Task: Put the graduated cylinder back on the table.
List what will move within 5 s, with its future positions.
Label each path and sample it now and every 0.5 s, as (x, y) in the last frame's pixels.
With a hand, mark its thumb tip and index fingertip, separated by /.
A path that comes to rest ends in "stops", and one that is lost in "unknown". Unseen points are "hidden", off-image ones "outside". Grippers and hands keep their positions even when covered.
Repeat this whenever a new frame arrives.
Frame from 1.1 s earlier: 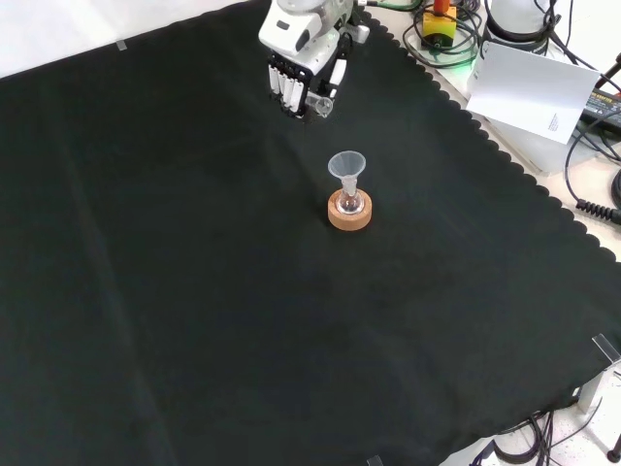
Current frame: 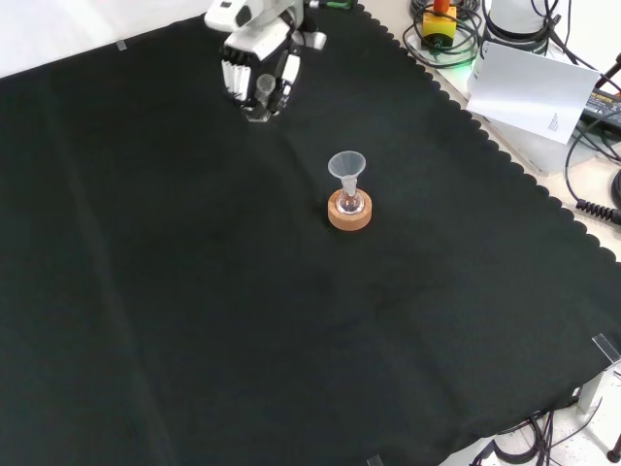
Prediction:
clear graduated cylinder: (261, 98) (229, 139) (205, 162) (205, 174) (205, 187) (205, 189) (205, 189) (210, 182) stops
five-fingered robot hand: (275, 110)/(248, 105) (244, 151)/(216, 147) (220, 177)/(192, 171) (220, 187)/(192, 183) (219, 197)/(192, 195) (219, 199)/(191, 198) (219, 199)/(189, 200) (224, 193)/(193, 193) (222, 185)/(181, 188) (224, 169)/(166, 173) (226, 135)/(156, 130)

